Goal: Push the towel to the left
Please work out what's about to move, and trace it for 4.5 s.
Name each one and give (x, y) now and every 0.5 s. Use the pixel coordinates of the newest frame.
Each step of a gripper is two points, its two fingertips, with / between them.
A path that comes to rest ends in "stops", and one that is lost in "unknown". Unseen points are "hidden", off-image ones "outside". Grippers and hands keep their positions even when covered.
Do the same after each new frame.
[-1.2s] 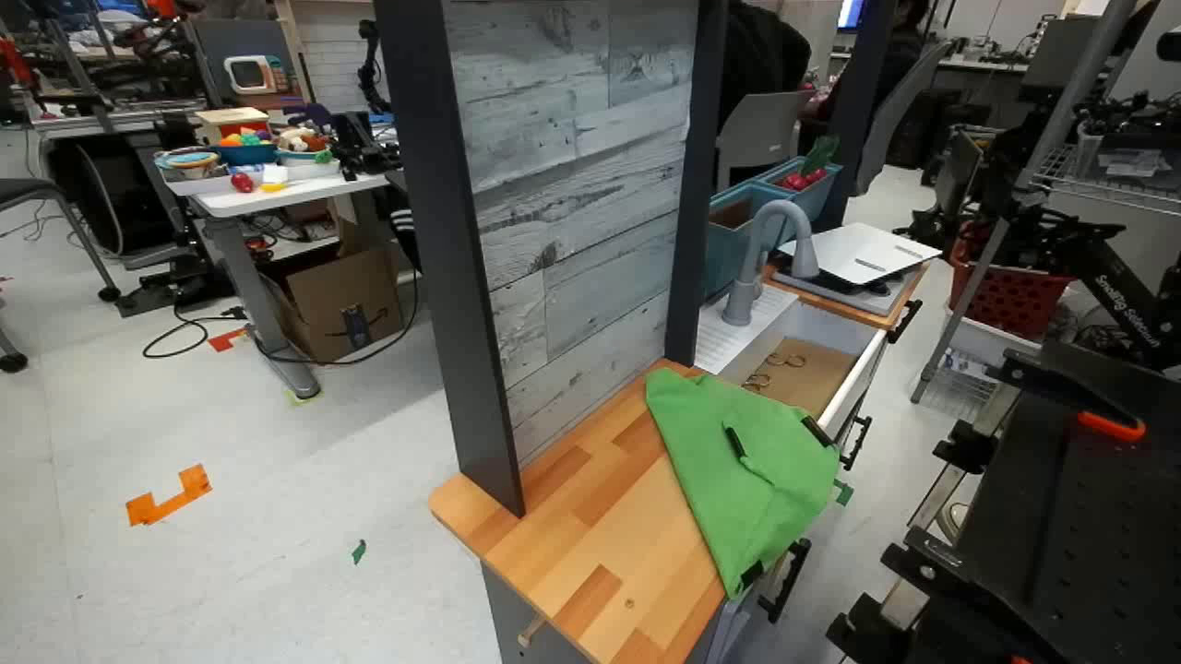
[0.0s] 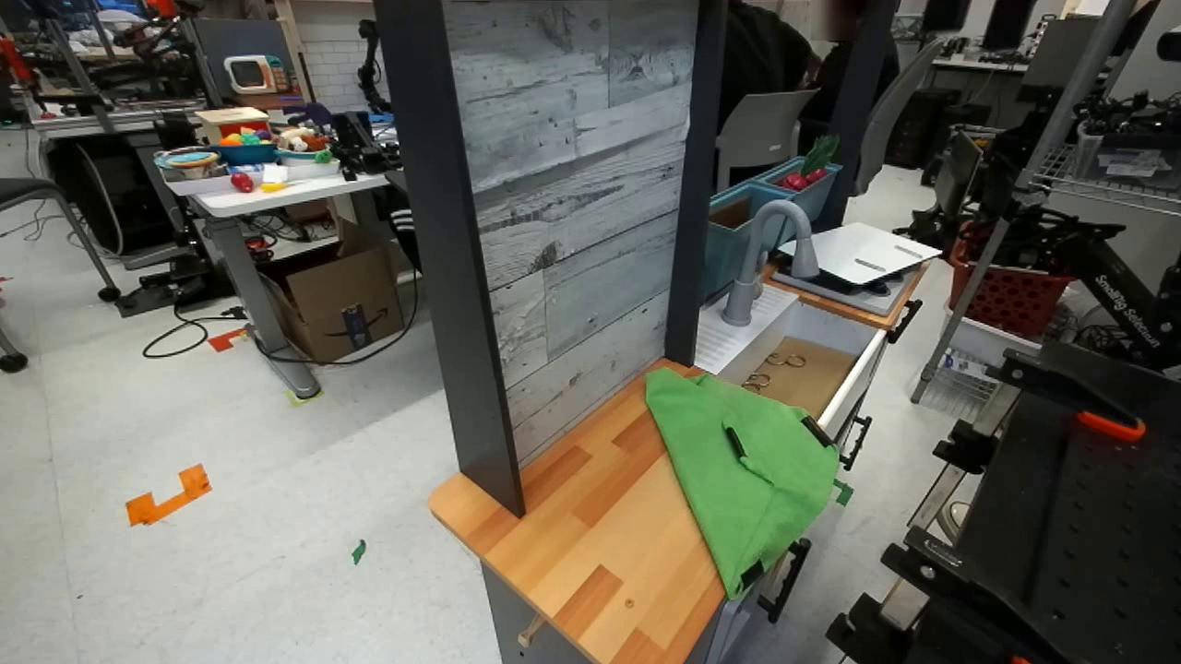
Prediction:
green towel: (745, 469) (745, 469) (745, 469) (745, 469) (745, 469) (745, 469) (744, 470) (735, 476) (682, 506) (658, 523)
gripper: (996, 51)/(941, 38) (879, 246)/(822, 264) (844, 356)/(789, 383) (804, 397)/(752, 423) (798, 396)/(746, 422) (765, 394)/(712, 419) (758, 420)/(706, 448) (740, 434)/(689, 466) (683, 463)/(632, 505) (653, 486)/(603, 537)

